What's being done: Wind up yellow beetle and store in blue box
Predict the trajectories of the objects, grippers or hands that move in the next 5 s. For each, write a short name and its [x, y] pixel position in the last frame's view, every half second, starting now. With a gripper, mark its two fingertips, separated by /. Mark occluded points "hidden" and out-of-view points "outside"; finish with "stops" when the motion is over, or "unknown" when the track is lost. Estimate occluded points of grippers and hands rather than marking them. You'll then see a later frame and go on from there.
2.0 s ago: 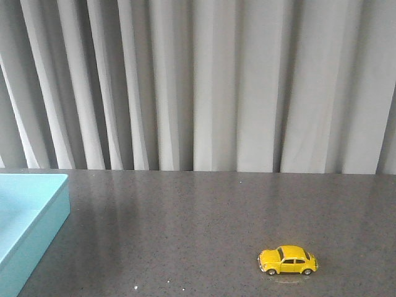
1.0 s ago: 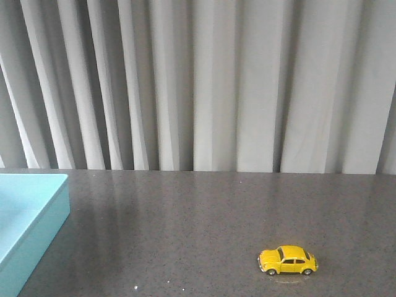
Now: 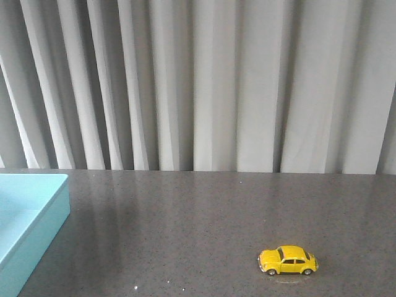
yellow toy beetle car: [288, 260] [288, 260] [288, 260] [288, 260] [288, 260] [288, 260] [288, 260] [287, 259] [304, 259] [348, 258] [368, 257]
robot's right gripper: outside outside outside outside [340, 254]/[380, 248] [300, 241]/[335, 240] [282, 243]/[312, 242] [278, 256]/[304, 255] [300, 253]/[326, 255] [353, 252]/[381, 255] [390, 252]/outside

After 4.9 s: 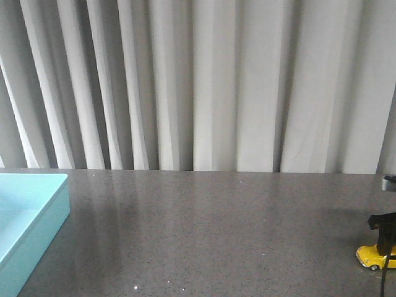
yellow toy beetle car: [385, 257] [291, 256] [205, 256] [153, 258] [101, 260] [79, 260] [79, 260] [79, 260] [79, 261] [78, 262] [79, 242]
robot's left gripper: outside outside outside outside outside outside [48, 207]/[58, 231] [72, 230]/[76, 253] [92, 250]/[94, 273] [89, 257]/[89, 275] [98, 230]/[101, 247]
robot's right gripper: [390, 253]/outside [395, 198]/outside outside outside stops

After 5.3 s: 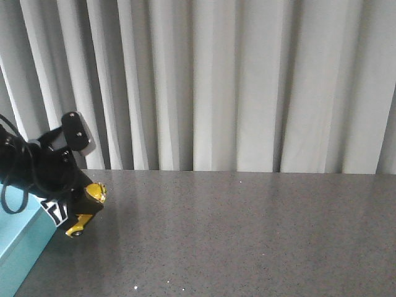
yellow toy beetle car: [84, 209] hidden hidden hidden hidden [1, 240] stops
robot's left gripper: [89, 188]/[96, 205] outside outside outside outside outside/[16, 184] [3, 162]/[40, 173] outside outside outside outside

